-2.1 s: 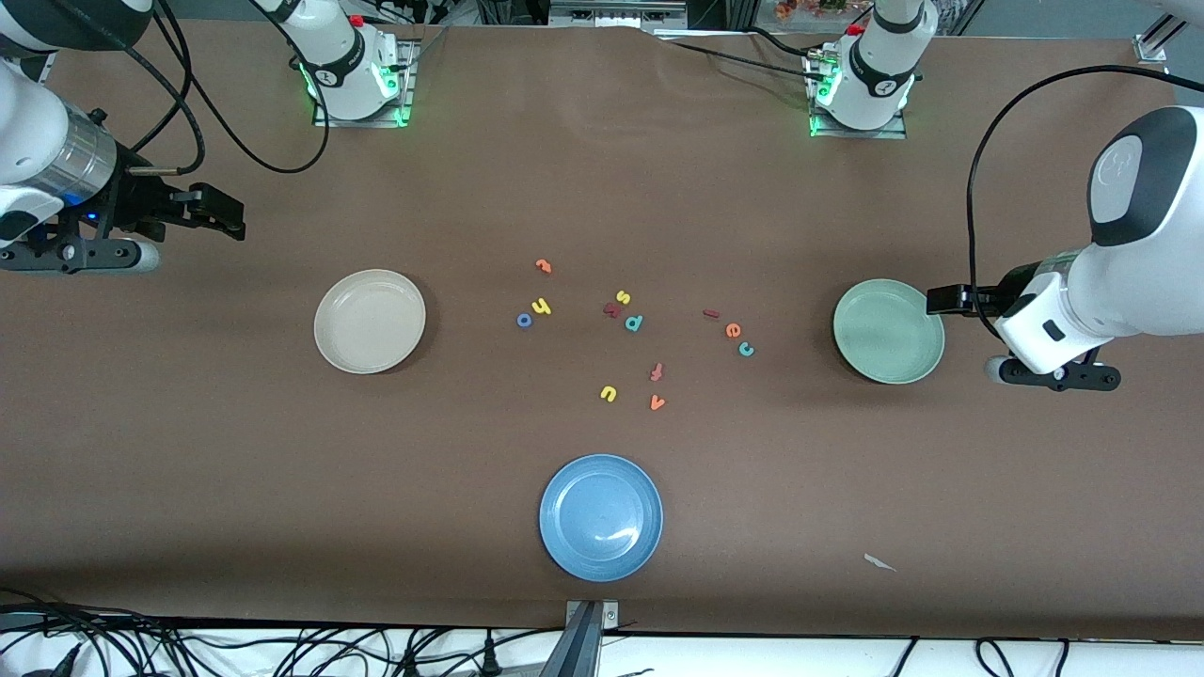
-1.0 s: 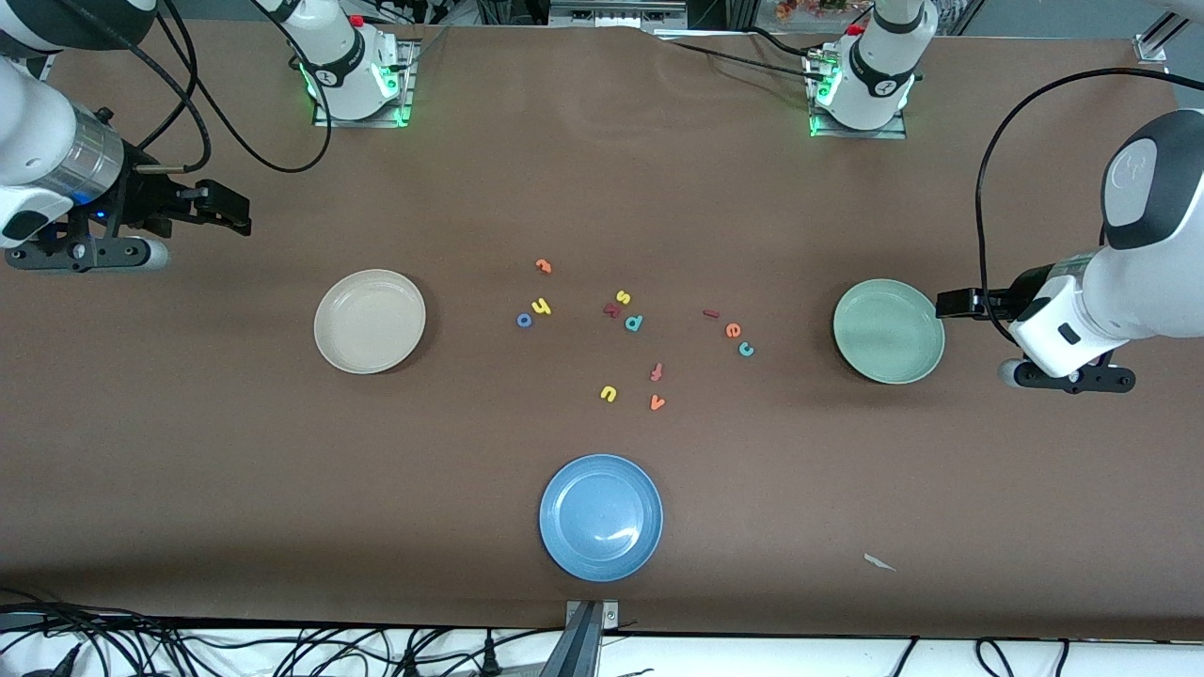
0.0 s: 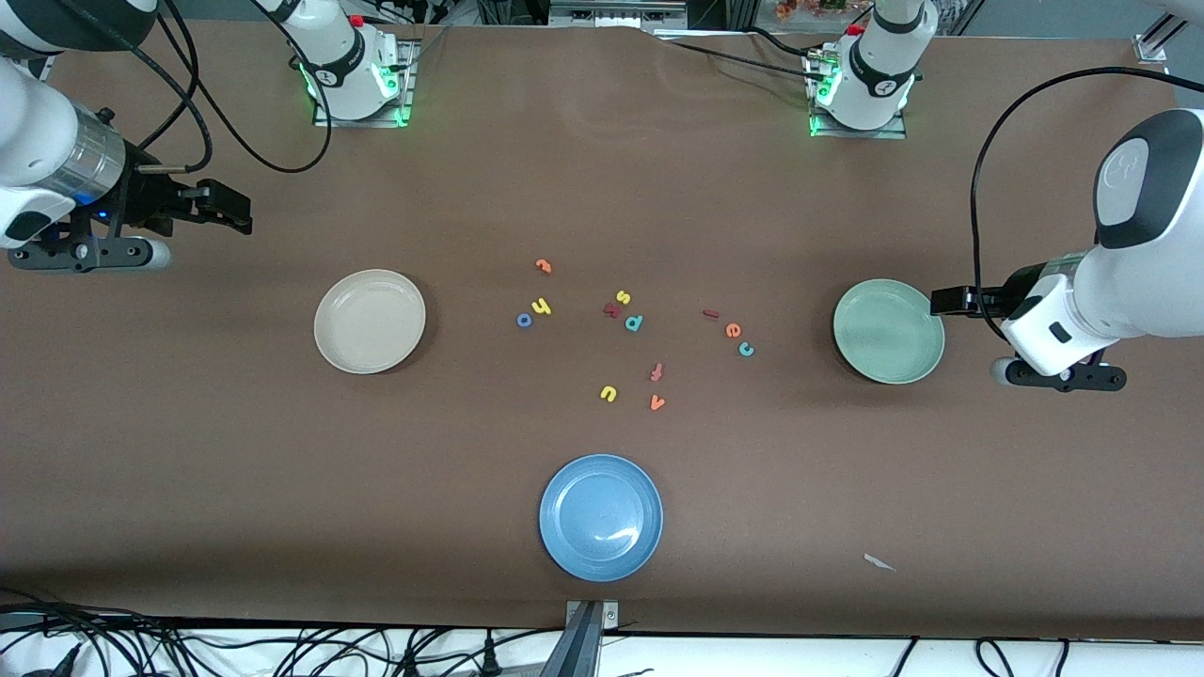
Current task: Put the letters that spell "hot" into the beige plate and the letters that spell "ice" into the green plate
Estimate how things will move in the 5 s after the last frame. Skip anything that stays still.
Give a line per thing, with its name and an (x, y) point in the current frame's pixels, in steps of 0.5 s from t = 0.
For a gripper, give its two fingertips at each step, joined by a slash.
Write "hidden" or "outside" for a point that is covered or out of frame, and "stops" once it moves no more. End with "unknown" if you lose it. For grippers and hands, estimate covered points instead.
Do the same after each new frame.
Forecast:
robot's left gripper: (935, 307)/(1000, 311) (932, 307)/(997, 311) (930, 307)/(995, 311) (930, 308)/(995, 311) (930, 308)/(995, 312) (925, 323)/(989, 326) (981, 316)/(1053, 318) (966, 318)/(1035, 320) stops
robot's right gripper: (175, 230)/(247, 227) (175, 230)/(247, 228) (175, 230)/(247, 228) (175, 230)/(247, 228) (178, 231)/(249, 229) (178, 232)/(249, 230) (192, 234)/(263, 231) stops

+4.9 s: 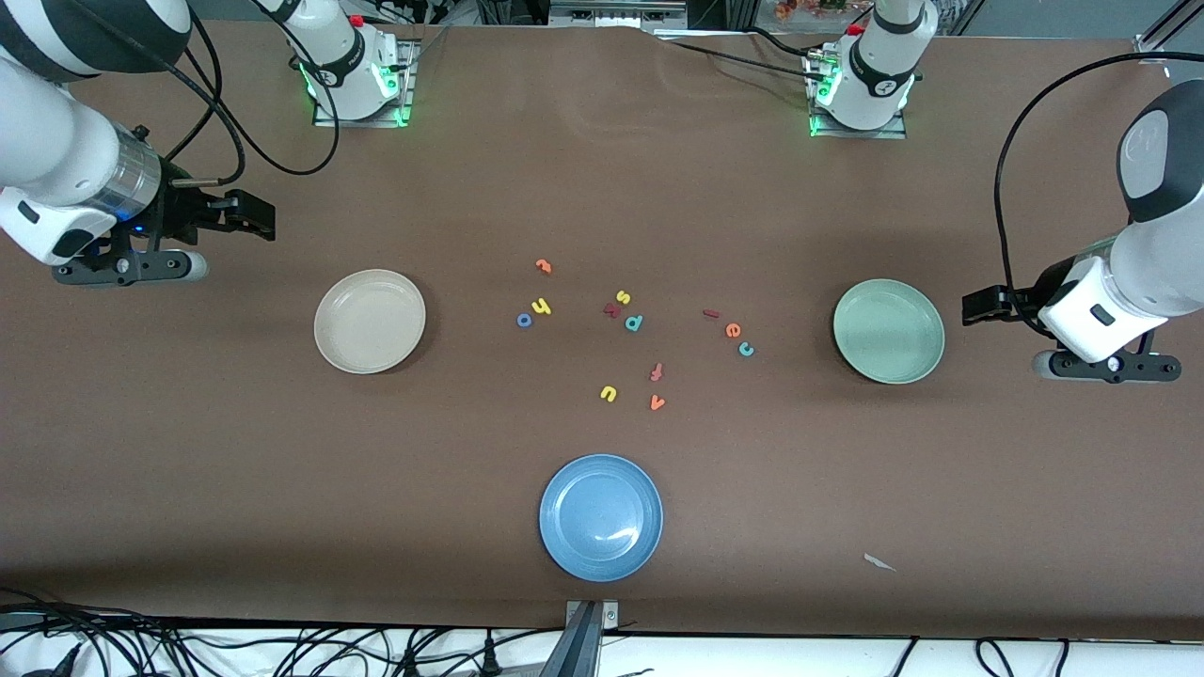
robot's left gripper: (967, 317)/(1035, 320) (966, 317)/(1035, 320) (966, 317)/(1035, 320) (961, 316)/(1029, 319) (907, 321)/(972, 319) (789, 353)/(846, 337) (725, 367)/(770, 343) (720, 359)/(760, 337) (715, 342)/(755, 326) stops
robot's right gripper: (200, 238)/(270, 234) (201, 240)/(271, 236) (205, 242)/(275, 237) (236, 250)/(307, 247) (305, 265)/(373, 263) (368, 288)/(432, 286) (386, 287)/(449, 286) (392, 290)/(454, 288) (426, 291)/(485, 288) (466, 281)/(521, 278) (491, 273)/(543, 268)

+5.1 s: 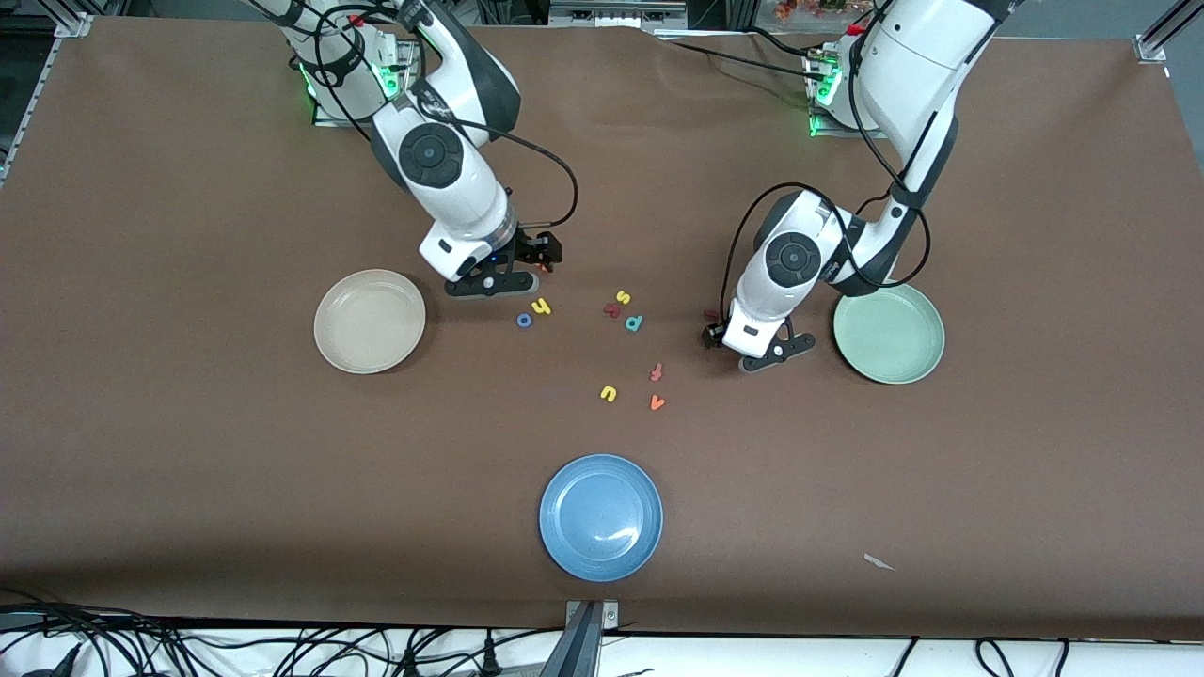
robot's left gripper: (717, 343)/(749, 331) (724, 342)/(739, 336) (725, 342)/(738, 337) (725, 341)/(738, 336) (717, 327)/(730, 322) (717, 319)/(731, 313) stops
robot's right gripper: (496, 272)/(548, 267) (500, 262)/(549, 258) (510, 263)/(557, 261) (517, 261)/(564, 260) (526, 260)/(568, 258) (529, 263)/(567, 260) (532, 265)/(566, 261) (536, 266)/(563, 263) (541, 266)/(558, 264) (545, 266)/(554, 265) (535, 270)/(544, 269)

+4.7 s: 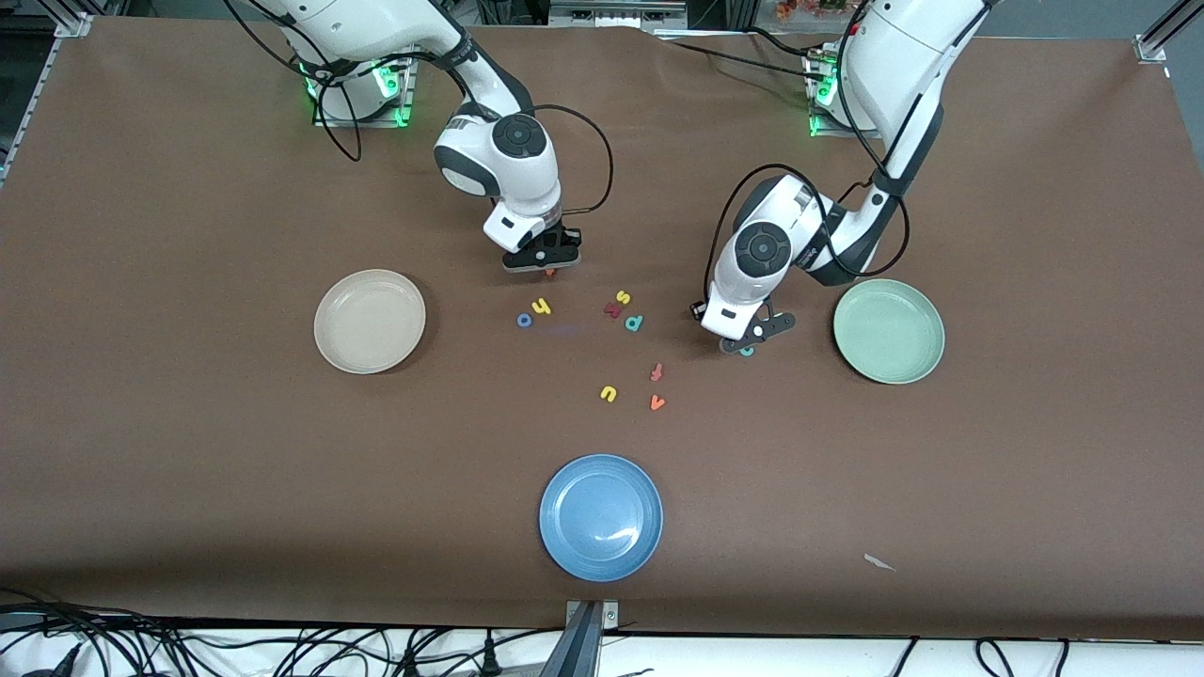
orange letter t: (549, 273) (531, 273) (479, 280) hidden hidden (371, 290) stops
robot's left gripper: (711, 314)/(730, 306) (713, 313)/(726, 308) (733, 326)/(747, 319) (817, 321)/(834, 316) (895, 339)/(911, 337) (861, 343)/(890, 341) (796, 354)/(848, 345) (724, 364)/(769, 346) stops
robot's right gripper: (545, 266)/(554, 265) (525, 271)/(535, 270) (472, 278)/(482, 277) (423, 285)/(434, 283) (376, 298)/(386, 295) (355, 303)/(382, 296) (367, 302)/(410, 293) (447, 310)/(489, 306) (481, 320)/(522, 320) (494, 322)/(534, 323) (498, 323)/(534, 325)

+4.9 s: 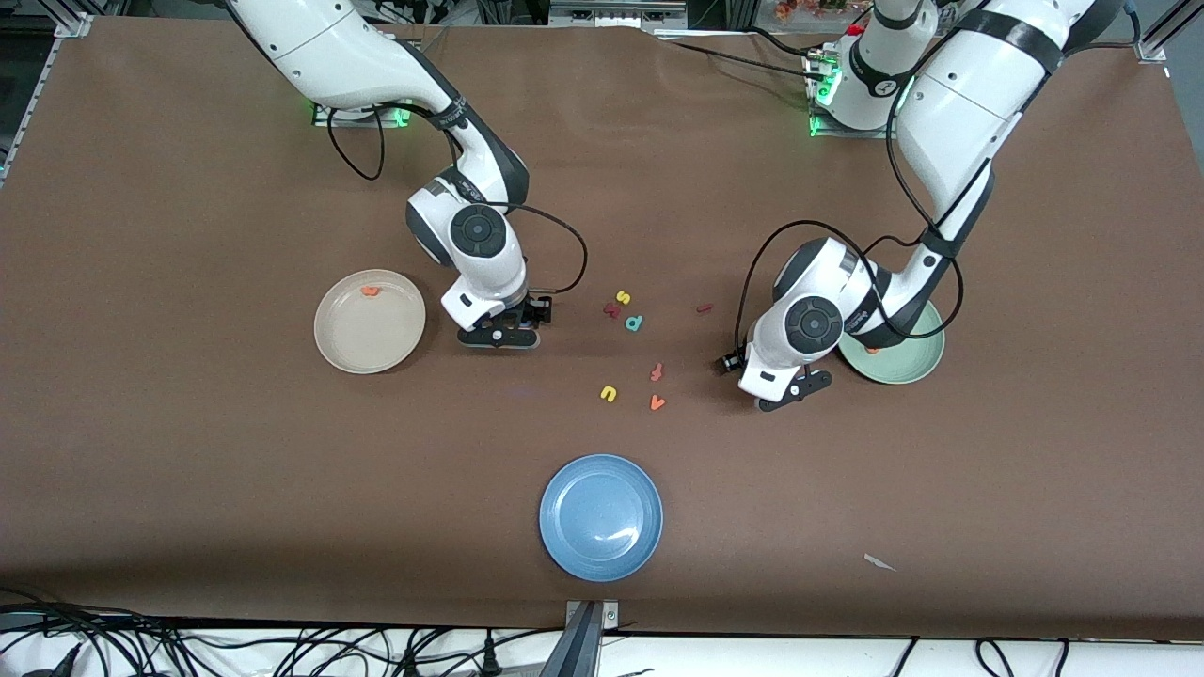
robot's left gripper: (729, 363)/(766, 347) (723, 356)/(753, 344) (726, 355)/(749, 346) (733, 354)/(746, 348) (735, 353)/(746, 348) (786, 335)/(799, 331) (891, 319)/(905, 318) (883, 321)/(908, 320) (857, 327)/(911, 322) (758, 320)/(810, 306) (694, 324)/(738, 307)
robot's right gripper: (497, 323)/(535, 324) (505, 325)/(531, 326) (511, 327)/(529, 327) (514, 327)/(528, 327) (508, 327)/(522, 328) (421, 338)/(436, 336) (370, 327)/(389, 324) (369, 320)/(410, 316) (426, 307)/(467, 308) (502, 292)/(542, 298) (523, 297)/(561, 303)

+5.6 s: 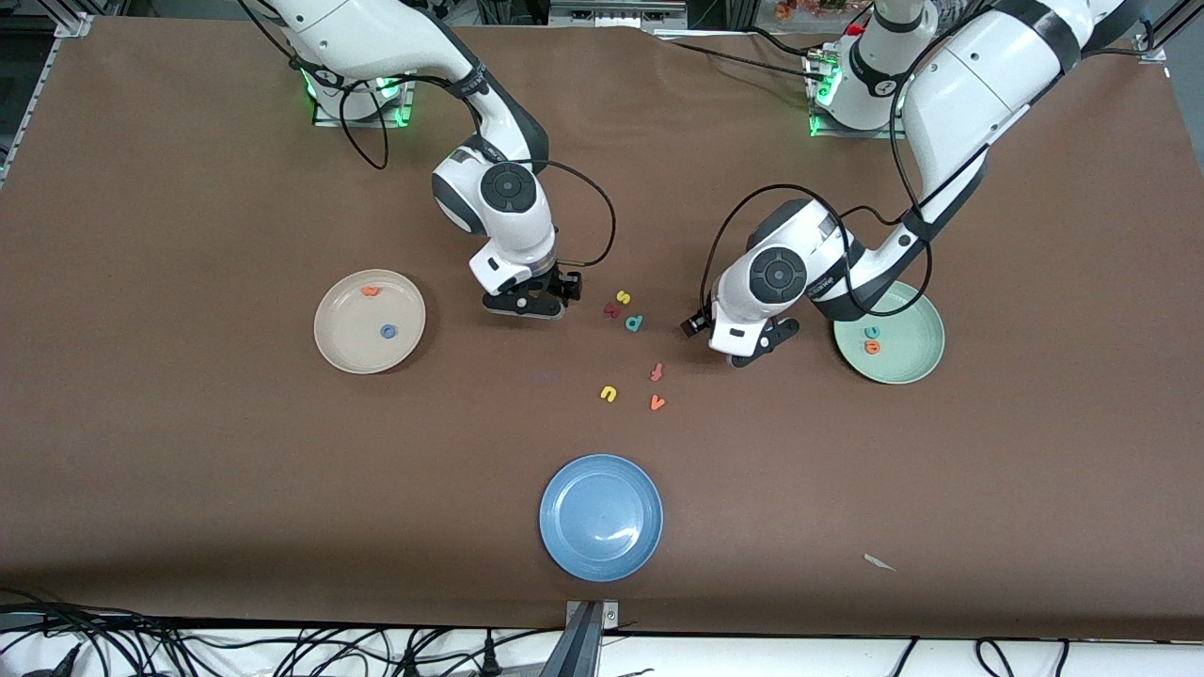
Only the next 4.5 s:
robot's left gripper: (694, 324)/(730, 302) (696, 330)/(720, 298) (694, 326)/(709, 297) (691, 319)/(701, 298) (698, 322)/(707, 301) (697, 320)/(705, 301) (700, 313)/(702, 308) (722, 345)/(724, 341) (836, 345)/(841, 342) (923, 337)/(928, 335)
robot's right gripper: (525, 298)/(565, 303) (519, 304)/(559, 309) (520, 304)/(559, 308) (519, 308)/(556, 312) (521, 310)/(554, 313) (529, 312)/(550, 314) (533, 312)/(546, 313) (521, 312)/(535, 313) (439, 318)/(453, 317) (371, 309)/(386, 307)

